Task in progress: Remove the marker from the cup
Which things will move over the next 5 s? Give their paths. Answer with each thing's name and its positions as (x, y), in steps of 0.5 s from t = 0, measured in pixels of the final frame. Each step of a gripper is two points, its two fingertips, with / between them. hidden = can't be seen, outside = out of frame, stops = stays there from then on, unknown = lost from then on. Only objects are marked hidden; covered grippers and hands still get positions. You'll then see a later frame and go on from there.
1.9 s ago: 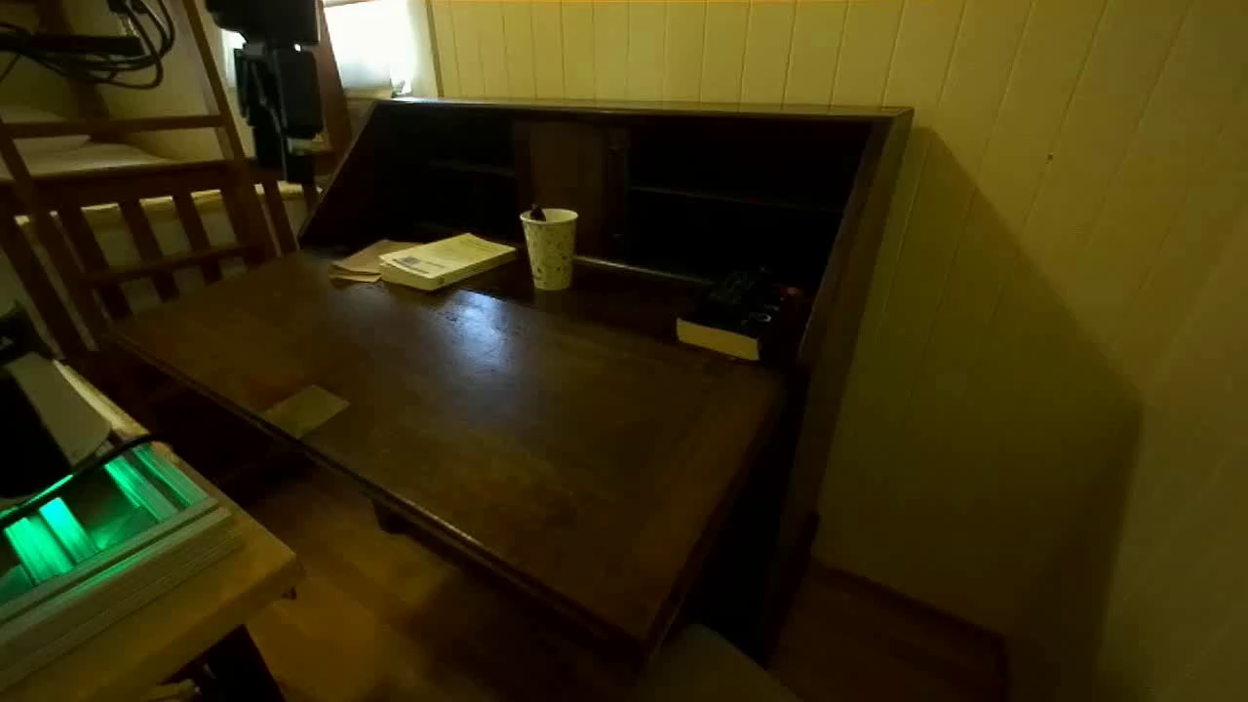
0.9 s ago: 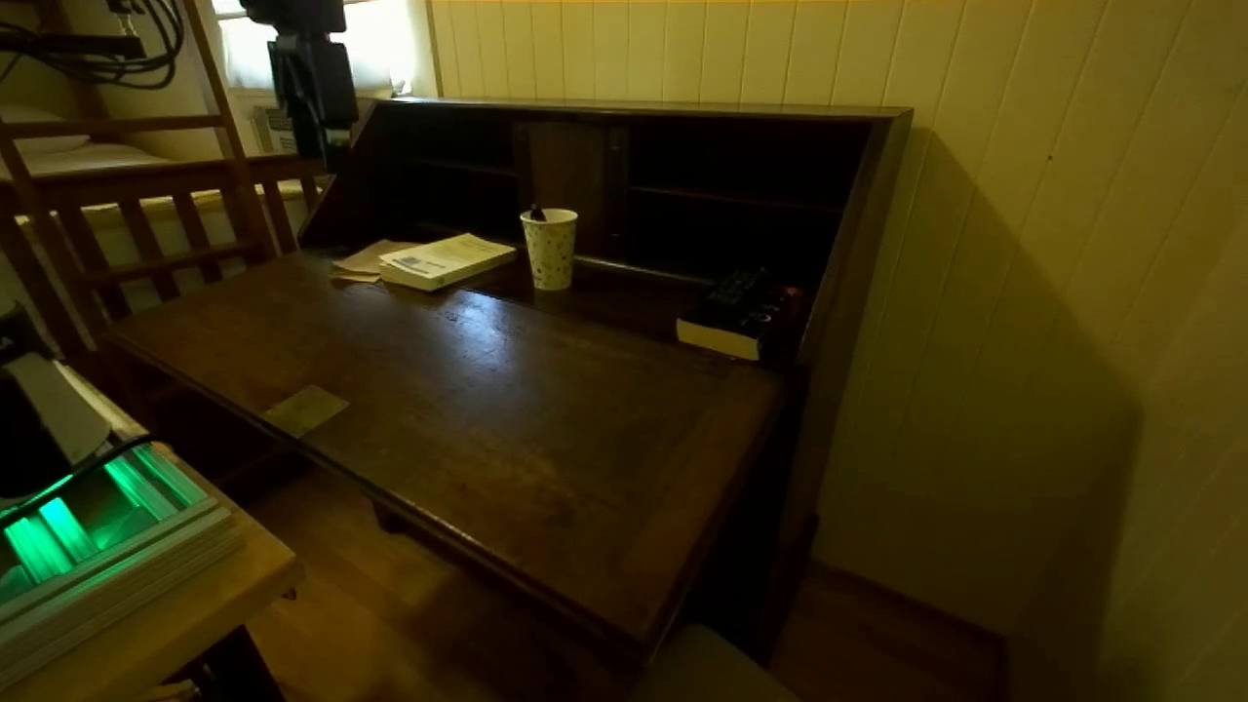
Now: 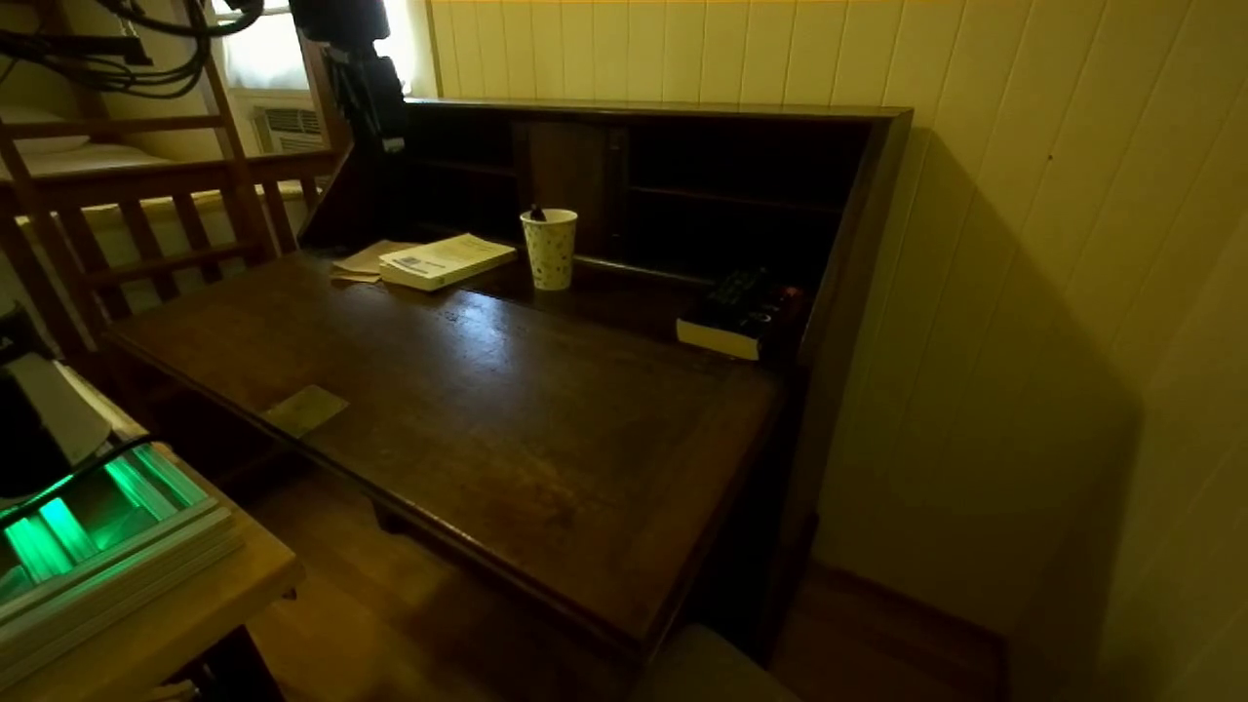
gripper: (402, 174)/(375, 157) (412, 169)/(385, 153) (445, 153)/(411, 138) (499, 147)/(457, 132) (522, 169)/(482, 153) (535, 187)/(497, 172) (547, 201)/(512, 186) (549, 204)/(516, 189) (547, 209)/(521, 197) (545, 217)/(528, 208) (549, 212)/(533, 204)

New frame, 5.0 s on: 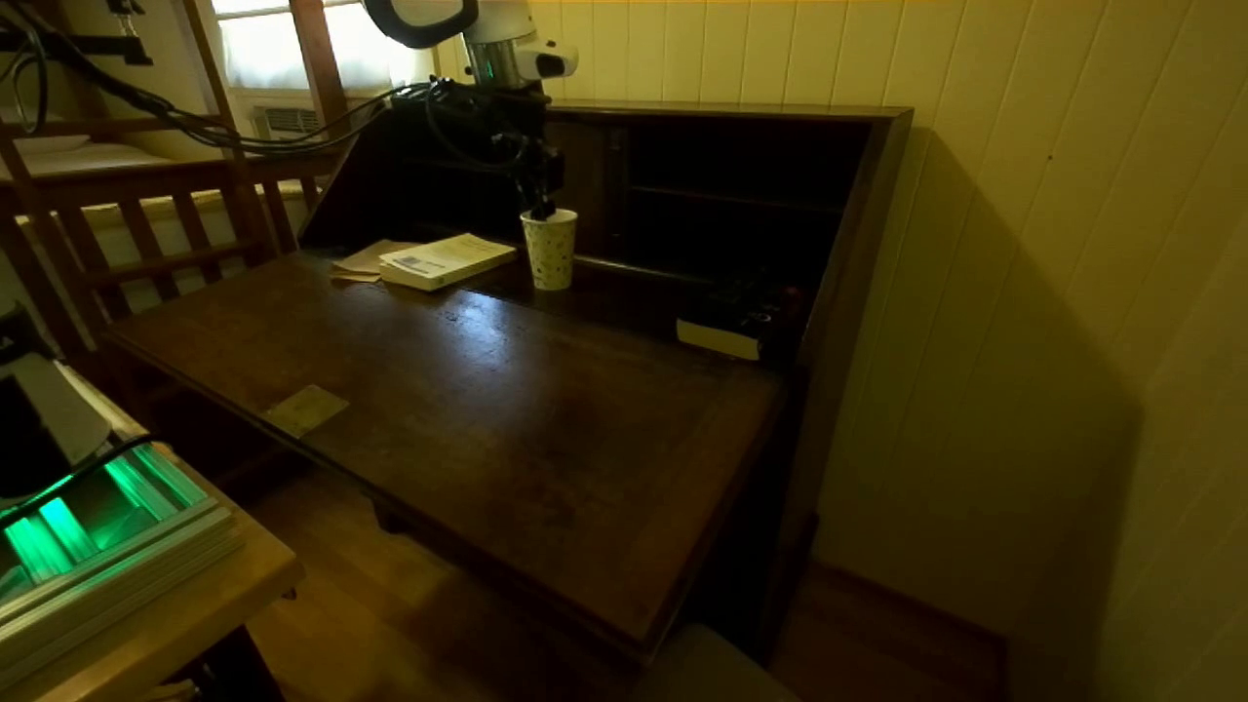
gray marker with black cap: (548, 242) (548, 242) (549, 240) (551, 236) (553, 231) (547, 202) (540, 166) (549, 154) (568, 157) (583, 171) (589, 177)
gripper: (549, 212)/(533, 204) (549, 211)/(534, 204) (545, 214)/(534, 208) (544, 214)/(536, 210) (547, 201)/(539, 198) (544, 167)/(536, 164) (530, 129)/(521, 126) (534, 105)/(522, 103) (552, 111)/(538, 112) (575, 140)/(561, 141) (581, 150)/(567, 151)

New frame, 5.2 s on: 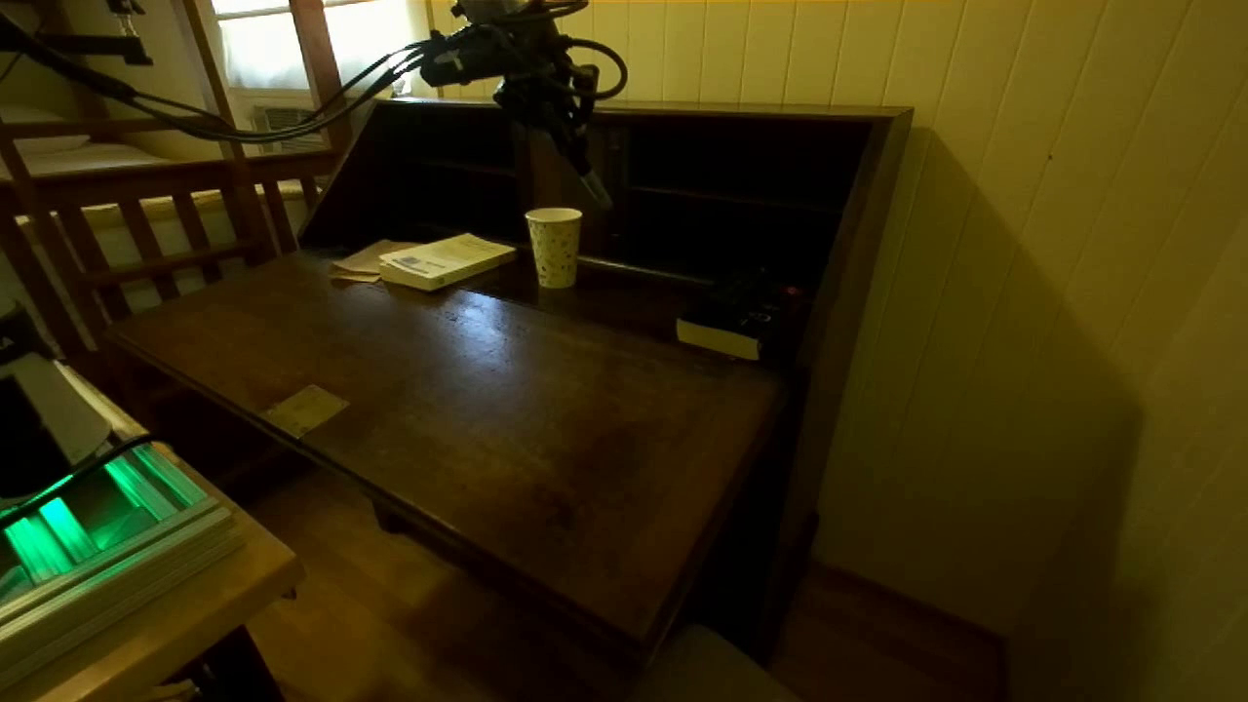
gray marker with black cap: (591, 177) (595, 191) (609, 201) (626, 204) (638, 220) (650, 235) (658, 245) (661, 250) stops
gripper: (581, 149)/(567, 151) (581, 166)/(567, 167) (602, 173)/(588, 174) (621, 184)/(607, 186) (635, 203)/(621, 206) (644, 219)/(631, 222) (652, 228)/(639, 232) (661, 233)/(648, 237) (659, 240)/(647, 243) stops

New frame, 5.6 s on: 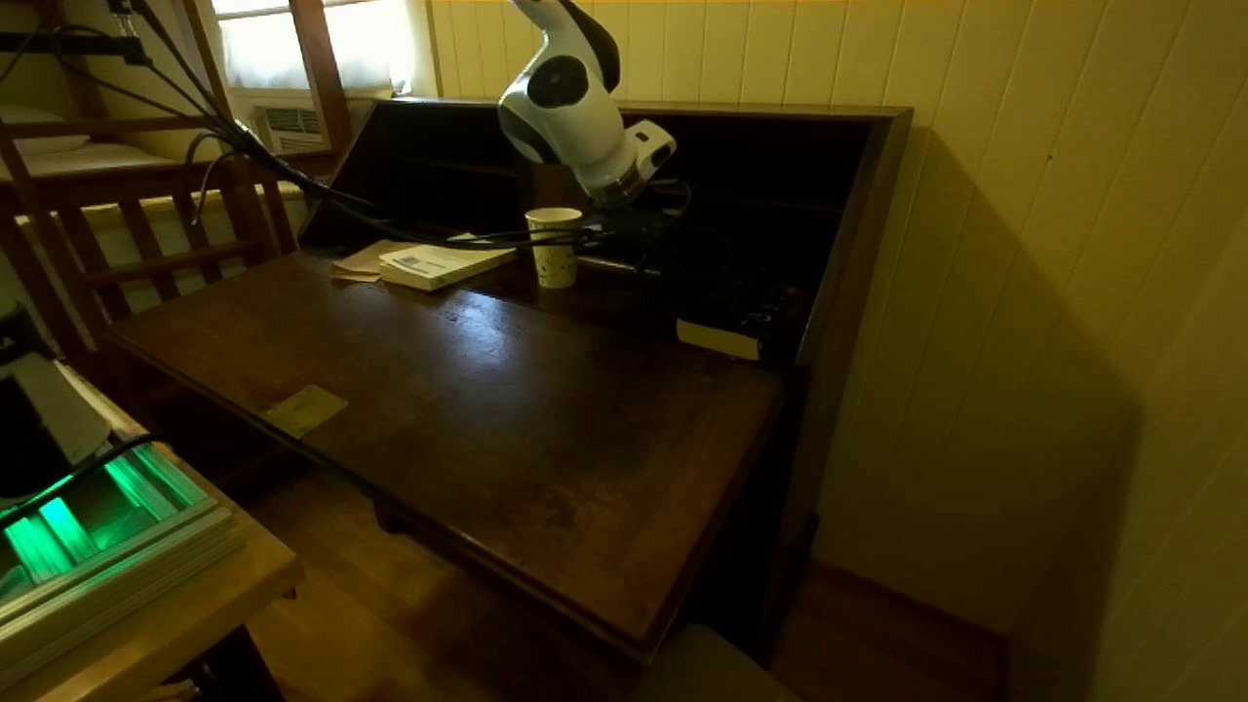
gripper: (664, 249)/(652, 250) (664, 250)/(653, 251) (663, 250)/(652, 250) (664, 250)/(653, 250) (666, 249)/(655, 249) (668, 249)/(653, 249) (662, 242)/(661, 242) (668, 227)/(662, 227) (662, 226)/(662, 226) (656, 231)/(656, 231) (648, 229)/(648, 229)

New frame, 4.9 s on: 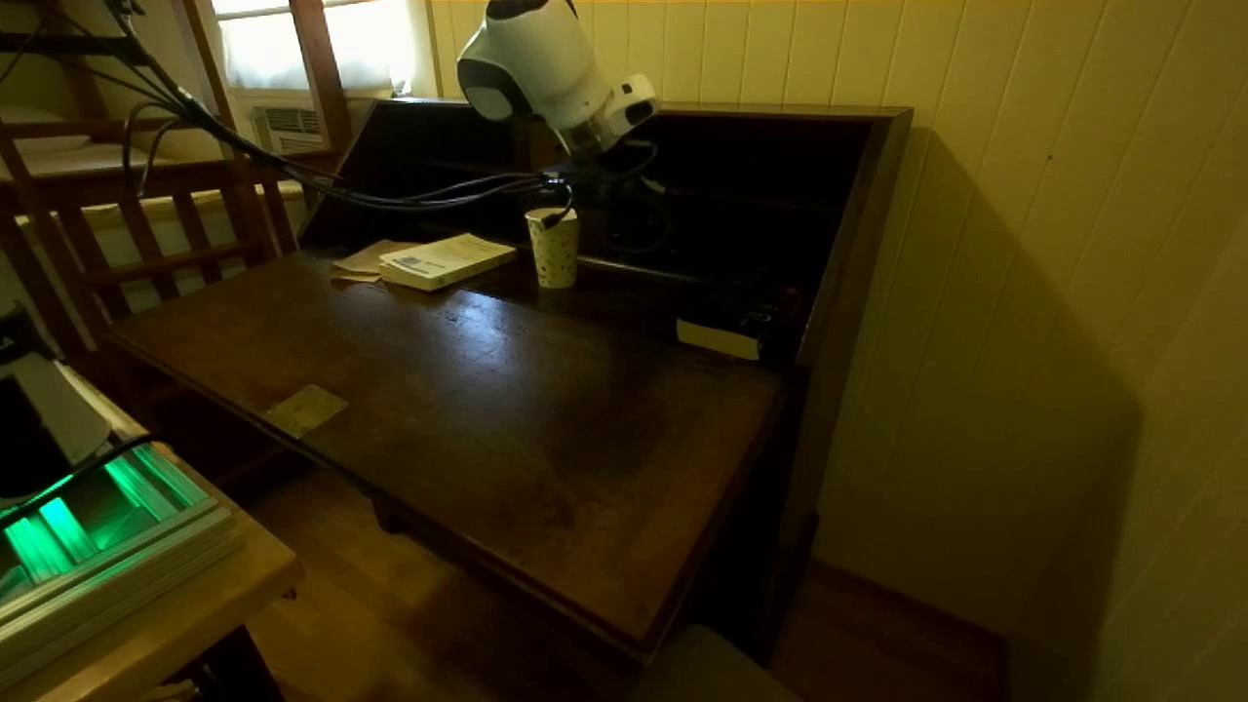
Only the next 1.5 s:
gripper: (650, 229)/(650, 229) (637, 221)/(637, 221) (648, 188)/(626, 187) (635, 167)/(589, 162)

